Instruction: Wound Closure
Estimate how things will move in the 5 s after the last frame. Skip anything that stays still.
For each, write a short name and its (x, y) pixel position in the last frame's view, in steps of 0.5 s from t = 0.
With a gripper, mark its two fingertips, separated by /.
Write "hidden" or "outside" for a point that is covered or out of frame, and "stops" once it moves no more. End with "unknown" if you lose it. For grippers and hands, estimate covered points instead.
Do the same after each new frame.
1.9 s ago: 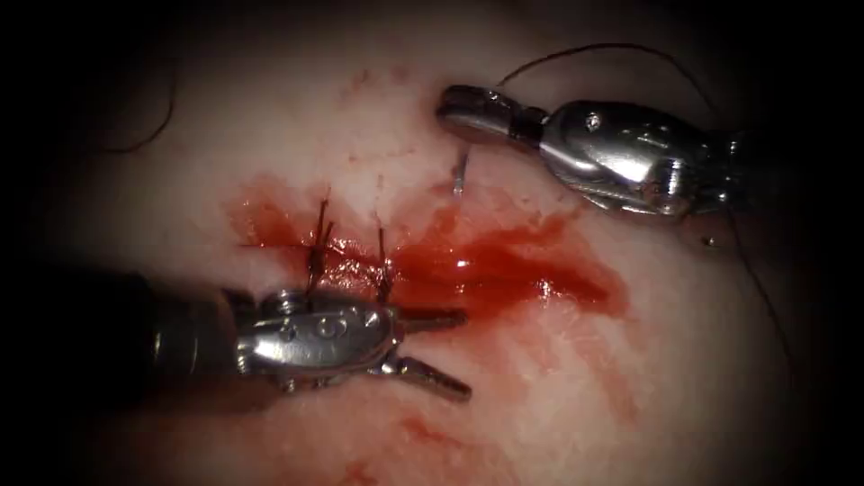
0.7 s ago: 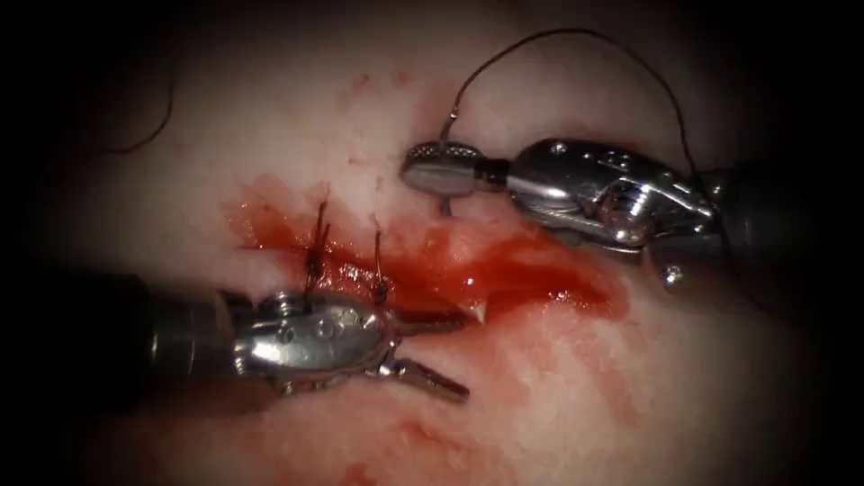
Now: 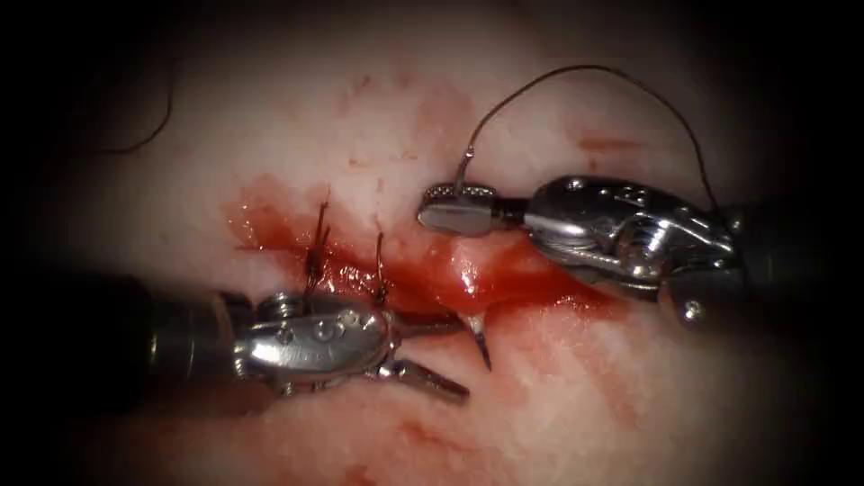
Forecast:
curved suture needle: (464, 259) (459, 257) (461, 244) (464, 256) (462, 282) (461, 289) (466, 275) (467, 274) (466, 279) (447, 304) (479, 428)
dark suture thread: (675, 128) (682, 142) (671, 126) (655, 148) (648, 174) (645, 186) (635, 172) (635, 170) (633, 167) (628, 167) (476, 101)
left gripper: (464, 323)/(467, 396) (463, 324)/(467, 394) (464, 323)/(467, 395) (464, 324)/(467, 396) (461, 326)/(467, 396) (454, 331)/(451, 406) (467, 349)/(448, 438) (490, 327)/(462, 410) (496, 319)/(480, 383) (483, 350)/(483, 374) outside
right gripper: (423, 196)/(417, 215) (432, 163)/(405, 229) (422, 141)/(410, 174) (429, 154)/(422, 176) (435, 183)/(427, 204) (457, 188)/(431, 258) (492, 180)/(471, 249) (497, 177)/(475, 244) (498, 180)/(475, 245) (502, 182)/(481, 250) (503, 191)/(482, 260)

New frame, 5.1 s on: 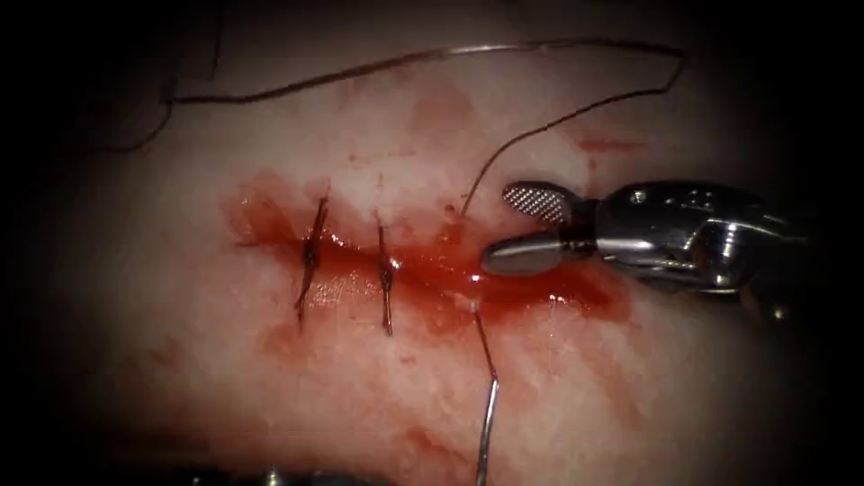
curved suture needle: (486, 452) (475, 324) (478, 197) (485, 231) (495, 257) (502, 273) (505, 284) (509, 290) stops
dark suture thread: (445, 88) (378, 124) (365, 81) (408, 86) (425, 90) (425, 93) (425, 96) (425, 101) (425, 109) (425, 118) (417, 119)
left gripper: outside (513, 394)/(512, 427) (524, 267)/(522, 304) (518, 308)/(516, 338) (521, 339)/(518, 367) (528, 357)/(523, 384) (532, 368)/(527, 397) (521, 364)/(516, 391) (488, 335)/(485, 354) (455, 307)/(453, 318) (441, 294)/(440, 302)
right gripper: (504, 193)/(482, 262) (541, 201)/(524, 274) (566, 215)/(556, 294) (569, 207)/(566, 258) (540, 218)/(540, 262) (509, 232)/(508, 276) (491, 241)/(489, 278) (484, 241)/(482, 273) (491, 230)/(491, 257) (499, 218)/(500, 240) (500, 214)/(501, 234)

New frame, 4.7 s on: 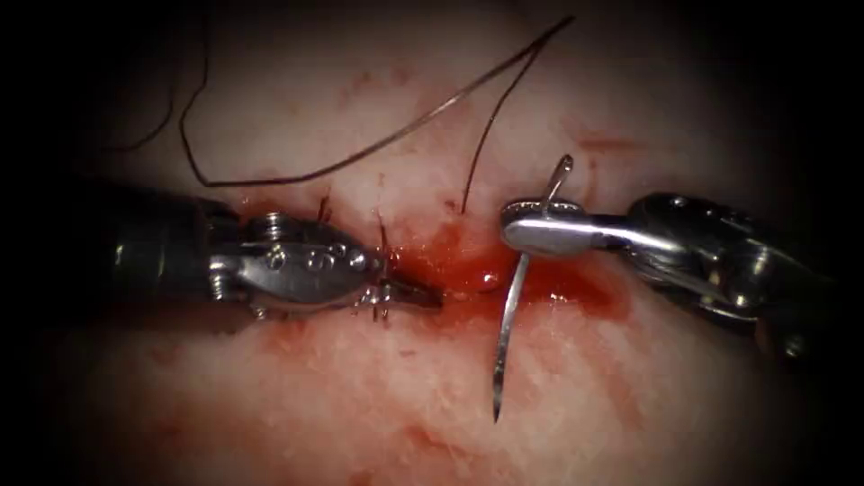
curved suture needle: (516, 288) (512, 290) (508, 292) (504, 294) (487, 255) (471, 216) (474, 221) (478, 223) (467, 241) (457, 260) (459, 266)
dark suture thread: (425, 121) (412, 117) (398, 112) (385, 108) (405, 101) (425, 94) (400, 118) (391, 135) (367, 178) (342, 221) (337, 219)
left gripper: (441, 296)/(440, 304) (441, 293)/(439, 301) (441, 290)/(438, 299) (441, 288)/(437, 297) (443, 300)/(438, 311) (445, 313)/(439, 324) (452, 332)/(445, 344) (462, 350)/(454, 364) (467, 377)/(459, 393) (472, 405)/(463, 421) (473, 408)/(464, 423)
right gripper: (502, 213)/(504, 234) (499, 215)/(499, 235) (495, 216)/(495, 236) (491, 217)/(491, 238) (481, 171)/(477, 192) (470, 124)/(462, 146) (465, 134)/(455, 156) (466, 135)/(456, 157) (449, 158)/(442, 182) (431, 182)/(427, 207) (432, 186)/(428, 212)

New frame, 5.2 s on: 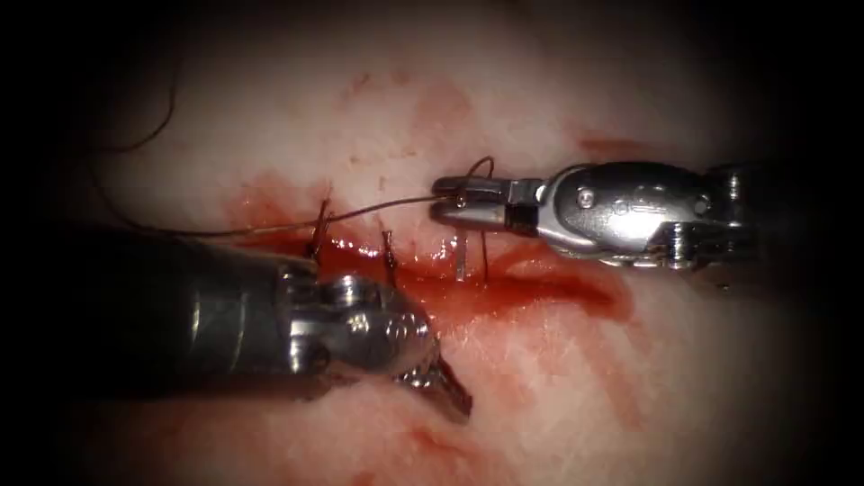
curved suture needle: (462, 267) (466, 263) (459, 279) (458, 293) (458, 306) (451, 359) (457, 332) (461, 313) (461, 306) (464, 312) (445, 322)
dark suture thread: (337, 213) (331, 197) (324, 189) (327, 183) (330, 177) (325, 208) (324, 243) (346, 169) (351, 150) (356, 141) (363, 181)
left gripper: (473, 406)/(464, 421) (460, 402)/(454, 417) (455, 409)/(448, 423) (451, 413)/(445, 426) (448, 418)/(441, 430) (448, 416)/(440, 429) (448, 405)/(440, 418) (458, 408)/(446, 435) (486, 378)/(469, 421) (503, 365)/(487, 413) (509, 374)/(502, 403)
right gripper: (435, 186)/(431, 212) (436, 178)/(432, 203) (428, 196)/(424, 220) (429, 207)/(424, 232) (429, 219)/(424, 243) (415, 282)/(411, 304) (427, 265)/(420, 325) (476, 225)/(469, 294) (490, 218)/(482, 285) (491, 220)/(483, 286) (501, 216)/(493, 283)

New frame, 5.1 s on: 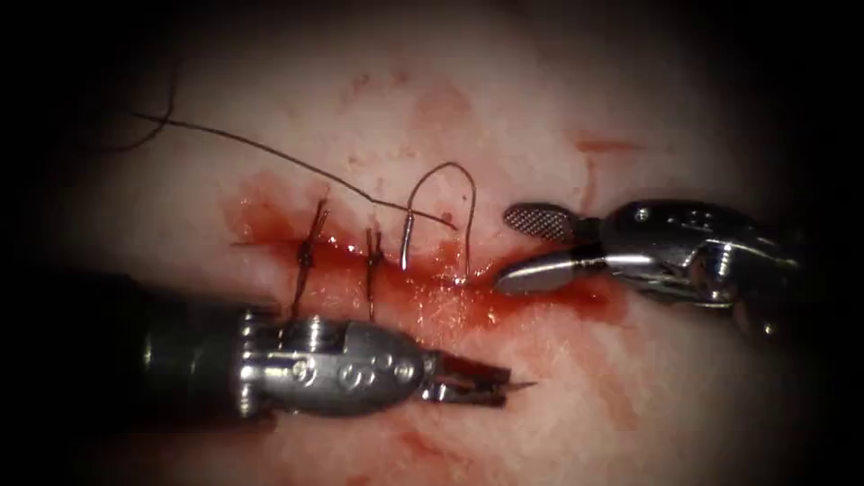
curved suture needle: (440, 324) (444, 385) (465, 462) (425, 471) (375, 459) (311, 425) (262, 328) (227, 273) (193, 258) (166, 246) (167, 242)
dark suture thread: (365, 192) (365, 182) (400, 139) (431, 143) (434, 155) (470, 189) (466, 196) (445, 203) (442, 210) stops
left gripper: (510, 377)/(505, 401) (528, 412)/(527, 439) (543, 483)/(537, 484) outside outside (362, 482)/(344, 484) (317, 379)/(300, 427) (277, 321)/(259, 369) (242, 303)/(222, 353) (213, 289)/(192, 340) (213, 285)/(193, 336)
right gripper: (504, 215)/(495, 282) (513, 211)/(506, 279) (511, 222)/(504, 280) (491, 265)/(490, 279) (443, 283)/(442, 297) (425, 294)/(424, 306) (456, 289)/(455, 301) (421, 313)/(420, 327) (452, 307)/(444, 358) (469, 305)/(456, 385) (439, 324)/(430, 385)

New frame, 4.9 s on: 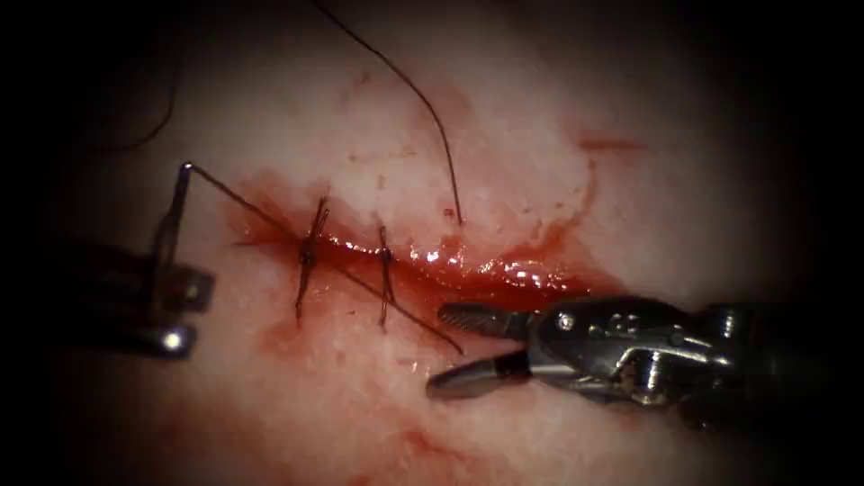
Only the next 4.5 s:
curved suture needle: (165, 246) (180, 215) (208, 145) (204, 134) (176, 108) (180, 110) (189, 118) (184, 117) (169, 102) (181, 112)
dark suture thread: (439, 216) (427, 216) (374, 220) (354, 234) (337, 221) (348, 228) (403, 287) (425, 300) (490, 173) (512, 142)
left gripper: (211, 290)/(190, 342) (228, 247)/(210, 296) (246, 164)/(238, 205) (204, 144)/(194, 187) (174, 112)/(158, 149) (179, 117)/(165, 157) (189, 129)/(179, 168) (184, 129)/(175, 167) (166, 109)/(153, 143) (181, 121)/(172, 157)
right gripper: (439, 313)/(427, 390) (440, 366)/(437, 382) (427, 422)/(424, 440) (422, 447)/(419, 480) (480, 363)/(472, 450) (439, 362)/(436, 378) outside (451, 427)/(448, 484) (479, 362)/(465, 452) (475, 354)/(469, 388)

